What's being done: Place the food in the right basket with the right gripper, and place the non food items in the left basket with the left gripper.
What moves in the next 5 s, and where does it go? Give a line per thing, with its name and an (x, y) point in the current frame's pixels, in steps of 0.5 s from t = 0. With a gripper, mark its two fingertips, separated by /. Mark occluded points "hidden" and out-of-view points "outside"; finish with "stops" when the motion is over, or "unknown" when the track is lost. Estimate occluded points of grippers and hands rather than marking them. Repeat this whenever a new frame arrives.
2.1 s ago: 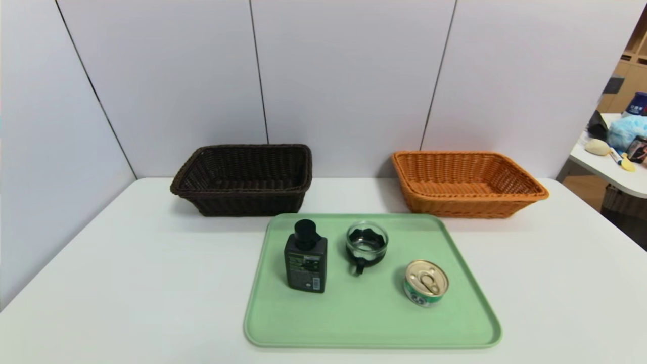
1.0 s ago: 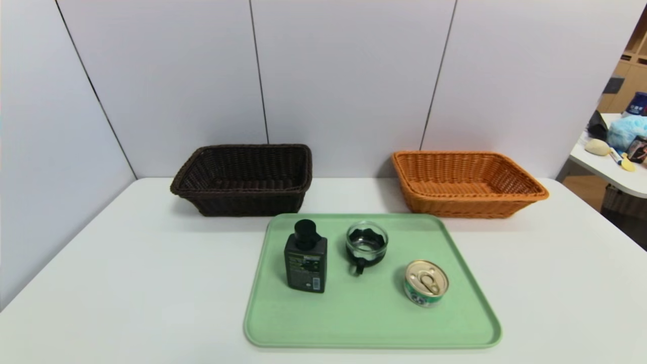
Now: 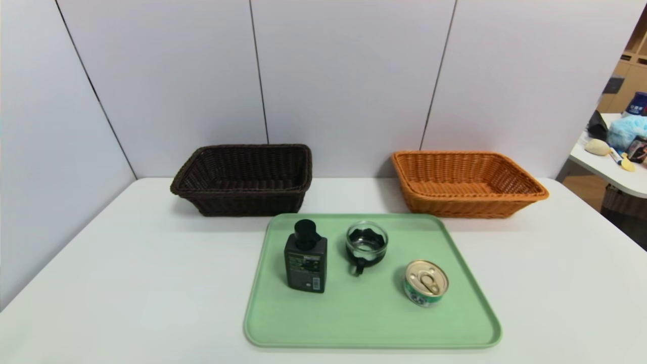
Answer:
black pump bottle: (305, 259) (305, 259) (305, 259) (305, 259) (305, 259) (305, 259) (305, 259) (305, 259) (308, 260) (308, 258) (305, 210)
left gripper: outside outside (195, 216)/(150, 194) (247, 267)/(220, 233) (277, 277)/(259, 237) (301, 278)/(284, 238) (327, 289)/(308, 245) (338, 286)/(318, 243) (335, 272)/(323, 254) (333, 266)/(324, 252) (332, 215)/(321, 203)
right gripper: outside outside (585, 80)/(630, 78) (576, 90)/(623, 87) (587, 91)/(632, 89) (599, 100)/(642, 98) (612, 121)/(645, 119) (575, 155)/(618, 153) (561, 166)/(607, 164) (555, 173)/(602, 170) (545, 178)/(591, 175)

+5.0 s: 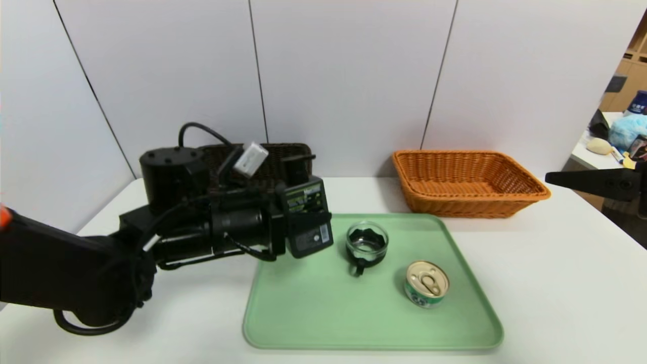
black pump bottle: (305, 210) (265, 145) (233, 126) (234, 145) (238, 157) (241, 169) (237, 172) (237, 172) hidden hidden hidden
left gripper: (332, 215)/(321, 203) (292, 149)/(282, 141) (256, 130)/(248, 124) (253, 149)/(246, 142) (257, 149)/(243, 141) (263, 148)/(243, 138) (298, 146)/(281, 137) (352, 190)/(339, 179) (385, 224)/(372, 214) (380, 232)/(365, 228) (375, 240)/(358, 242)
right gripper: (545, 178)/(591, 175) (507, 185)/(554, 181) (498, 191)/(545, 187) (502, 193)/(548, 189) (504, 194)/(551, 190) (506, 195)/(553, 191) (509, 196)/(556, 192) (514, 193)/(561, 189) (517, 188)/(565, 184) (519, 189)/(566, 186) (521, 191)/(568, 188)

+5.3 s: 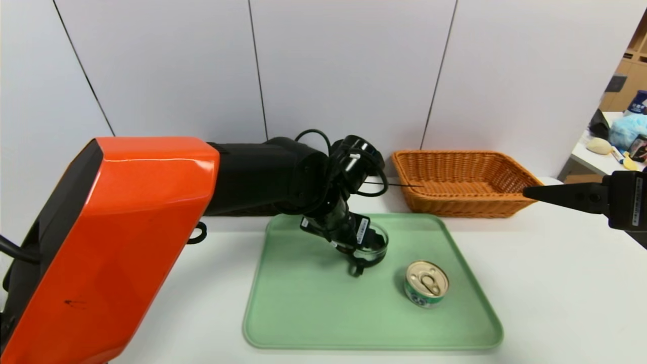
black pump bottle: hidden hidden hidden hidden (237, 172) (237, 172) (237, 172) (238, 173) (241, 175) (248, 182) (250, 182)
glass cup with black handle: (366, 246) (366, 246) (367, 246) (369, 235) (372, 216) (348, 144) (287, 132) (277, 150) (276, 170) (282, 176) (282, 176)
left gripper: (372, 245)/(354, 252) (371, 246)/(354, 253) (368, 247)/(356, 253) (369, 235)/(360, 241) (373, 216)/(364, 221) (354, 134)/(343, 145) (293, 124)/(283, 133) (282, 141)/(272, 149) (281, 160)/(268, 168) (285, 159)/(267, 168) (259, 174)/(244, 174)
right gripper: (523, 192)/(569, 189) (522, 194)/(568, 191) (521, 197)/(568, 194) (521, 201)/(567, 198) (521, 206)/(567, 203) (523, 213)/(570, 210) (525, 215)/(572, 212) (524, 217)/(570, 214) (522, 218)/(568, 215) (523, 216)/(569, 213) (497, 236)/(547, 229)

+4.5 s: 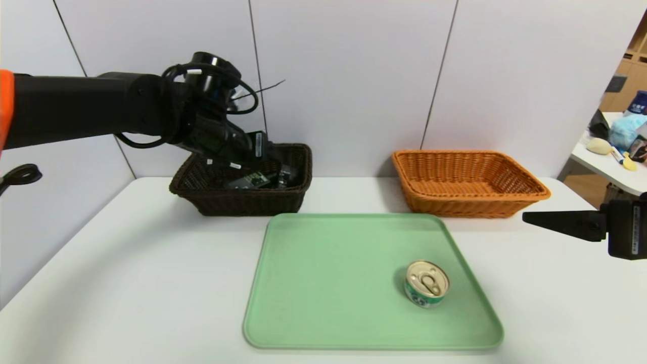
left gripper: (285, 159)/(267, 168) (257, 176)/(242, 175) (231, 200)/(221, 196) (219, 204)/(209, 200) (216, 203)/(206, 199) (215, 202)/(205, 198) (217, 204)/(207, 200) stops
right gripper: (523, 216)/(569, 213) (495, 237)/(545, 230) (463, 261)/(508, 247) (448, 286)/(489, 264) (451, 314)/(489, 283) (452, 327)/(488, 290) (436, 321)/(473, 287) (418, 312)/(455, 281) (408, 305)/(445, 277) (403, 301)/(439, 273) (397, 296)/(434, 269)

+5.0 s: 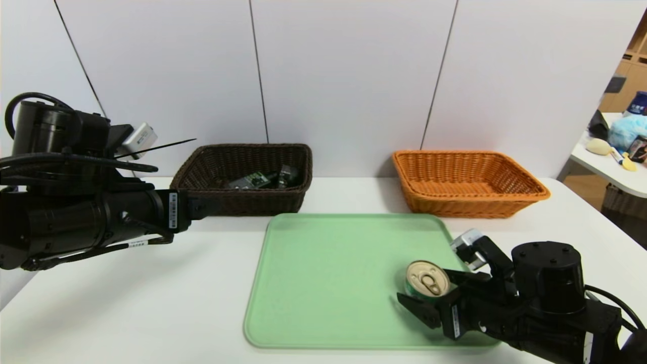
green pull-tab food can: (426, 283) (426, 283) (426, 283) (427, 283) (427, 281) (426, 264) (430, 224) (438, 190) (447, 171) (455, 154) (456, 154)
right gripper: (397, 296)/(434, 269) (399, 295)/(433, 269) (401, 294)/(432, 269) (403, 292)/(431, 269) (404, 290)/(430, 270) (403, 273)/(430, 256) (407, 232)/(435, 217) (416, 195)/(443, 184) (427, 175)/(452, 167) (437, 157)/(460, 152) (438, 158)/(462, 152)

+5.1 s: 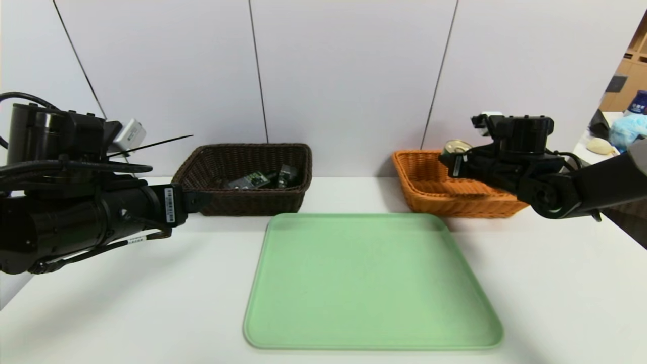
green pull-tab food can: (456, 155) (446, 179) stops
left gripper: (213, 201)/(204, 197) (213, 201)/(204, 197) (196, 195)/(187, 191) (177, 188)/(169, 184) (121, 180)/(117, 175) (86, 203)/(81, 199) (55, 244)/(51, 238) (33, 284)/(29, 277) (14, 318)/(10, 311) outside outside
right gripper: (438, 158)/(462, 153) (435, 156)/(466, 151) (452, 170)/(480, 165) (471, 186)/(494, 180) (511, 197)/(531, 192) (550, 217)/(570, 214) (600, 244)/(620, 243) outside outside outside outside

